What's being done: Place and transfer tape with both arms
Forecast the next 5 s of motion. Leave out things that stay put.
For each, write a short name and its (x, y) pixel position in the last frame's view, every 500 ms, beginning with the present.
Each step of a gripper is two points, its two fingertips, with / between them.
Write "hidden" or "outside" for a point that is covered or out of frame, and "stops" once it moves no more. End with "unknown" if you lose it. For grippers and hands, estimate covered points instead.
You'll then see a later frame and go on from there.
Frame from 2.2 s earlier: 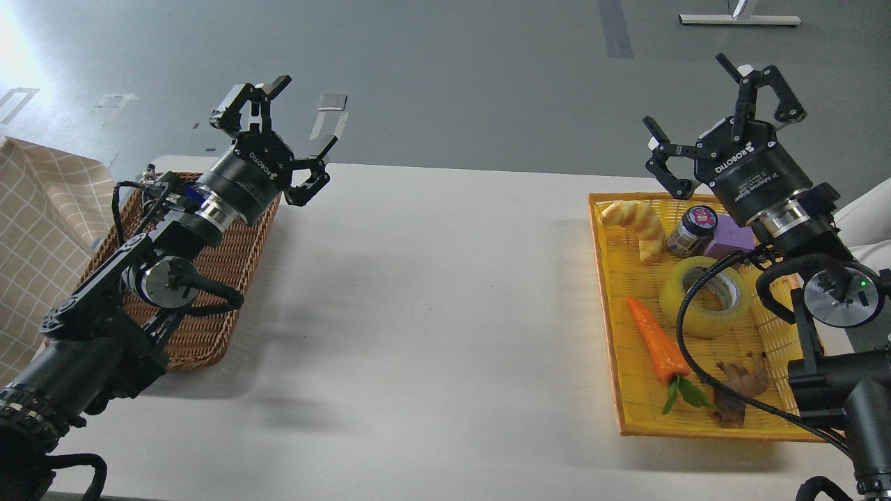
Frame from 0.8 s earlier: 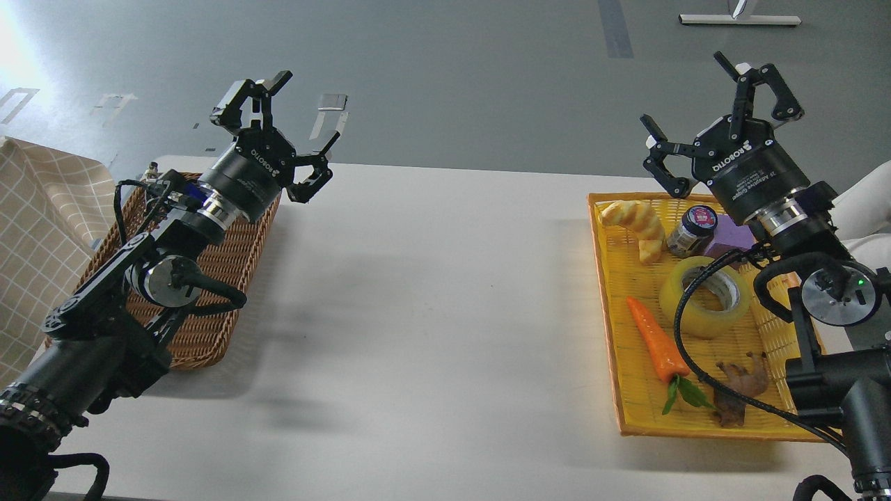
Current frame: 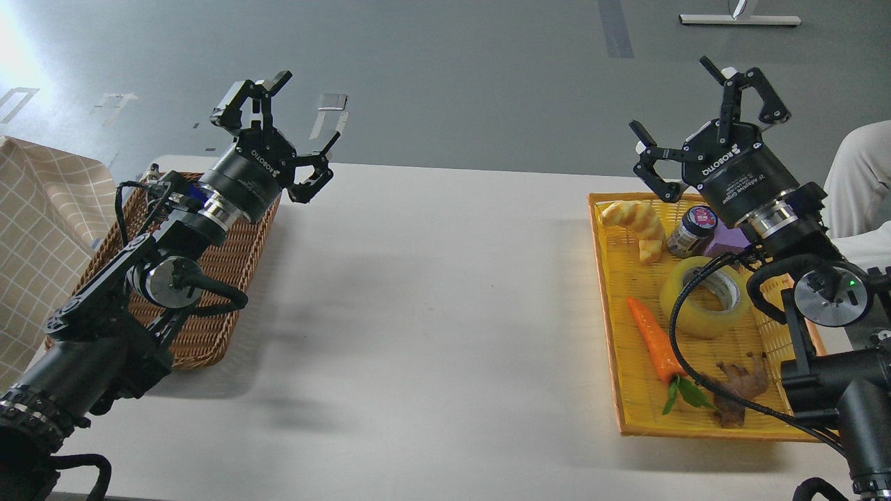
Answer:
yellow tape roll: (704, 296) (704, 296) (704, 296) (704, 296) (704, 296) (704, 296) (704, 296) (703, 296) (702, 296) (702, 289) (691, 234)
robot's right gripper: (706, 59)/(639, 116) (702, 63)/(637, 121) (682, 79)/(627, 140) (680, 125)/(672, 184) (715, 175)/(751, 208) (742, 220)/(800, 229) (735, 268)/(791, 272) (717, 283)/(768, 287) (712, 295)/(745, 298) (728, 293)/(728, 293) (734, 229)/(734, 229)

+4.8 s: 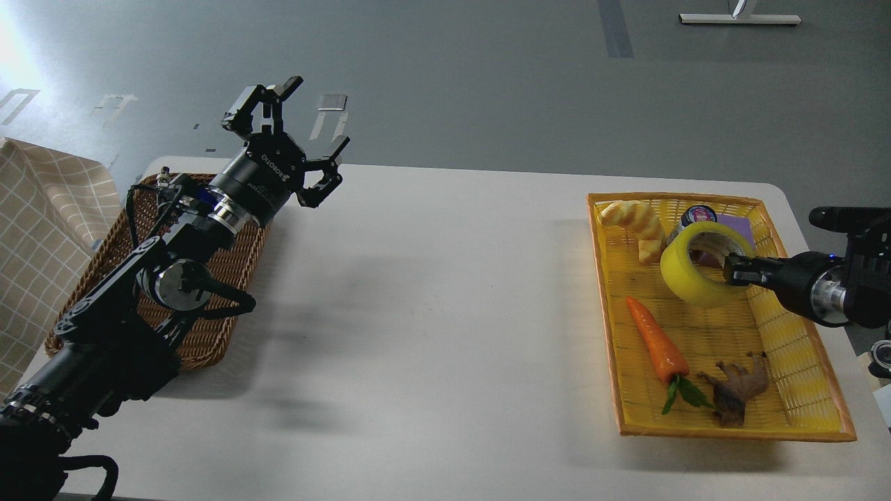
yellow tape roll: (706, 263) (656, 169) (519, 229) (470, 276) (454, 292) (456, 292) (455, 296) stops
robot's right gripper: (733, 264)/(733, 264) (692, 164)/(692, 164) (557, 212)/(557, 212) (491, 265)/(491, 265) (475, 283)/(475, 283) (477, 283)/(477, 283) (468, 289)/(485, 285) (450, 284)/(499, 274) (457, 188)/(505, 201) outside/(643, 64) (815, 56)/(728, 102)

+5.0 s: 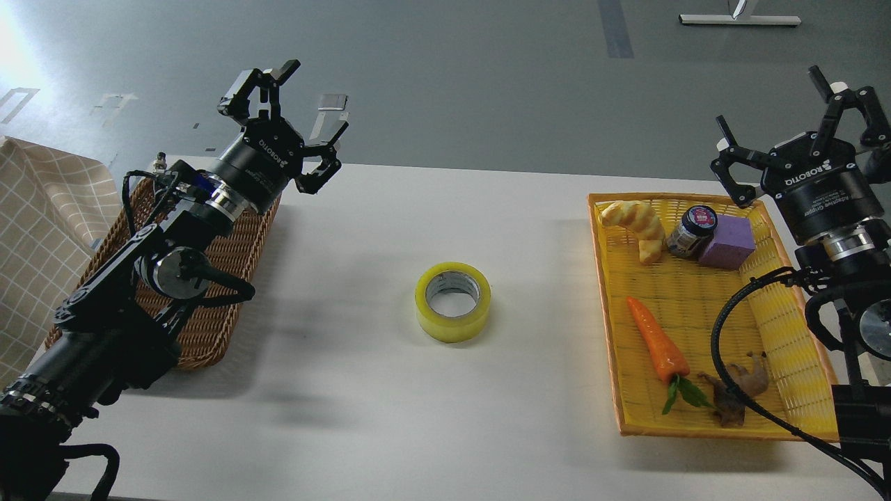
yellow tape roll: (452, 301) (452, 301) (452, 301) (452, 301) (452, 301) (452, 301) (452, 301) (448, 302) (437, 239) (298, 174) (199, 209)
robot's left gripper: (294, 64)/(339, 119) (348, 79)/(368, 133) (467, 172)/(429, 163) (476, 252)/(442, 214) (466, 270)/(432, 232) (460, 287)/(431, 255) (452, 289)/(428, 264) (439, 280)/(439, 280) (432, 207)/(432, 207) (299, 144)/(299, 144) (178, 185)/(178, 185)
robot's right gripper: (815, 59)/(728, 105) (832, 71)/(742, 118) (864, 67)/(773, 120) (866, 79)/(777, 132) (863, 82)/(775, 134) (861, 88)/(774, 140) (859, 93)/(772, 144) (857, 95)/(770, 146) (856, 95)/(770, 145) (852, 100)/(766, 149) (846, 102)/(761, 151)

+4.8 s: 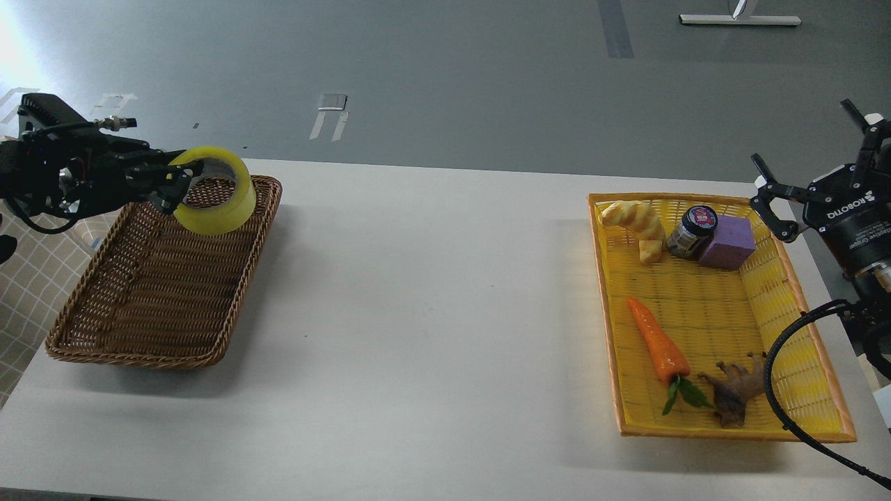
yellow tape roll: (212, 191) (178, 241) (169, 279) stops
robot's left gripper: (200, 158)/(200, 158) (162, 214)/(162, 214) (149, 256)/(149, 256) (162, 265)/(152, 259) (167, 264)/(117, 240) (154, 113)/(98, 108) outside/(227, 42) outside/(342, 36) outside/(408, 57) outside/(366, 45) outside/(361, 31)
robot's right gripper: (848, 102)/(763, 151) (846, 102)/(761, 151) (844, 107)/(760, 156) (841, 113)/(758, 161) (841, 114)/(758, 162) (843, 109)/(759, 158) (856, 67)/(765, 119) (860, 30)/(766, 87) (833, 28)/(746, 85) (798, 10)/(721, 70) (799, 2)/(723, 64)

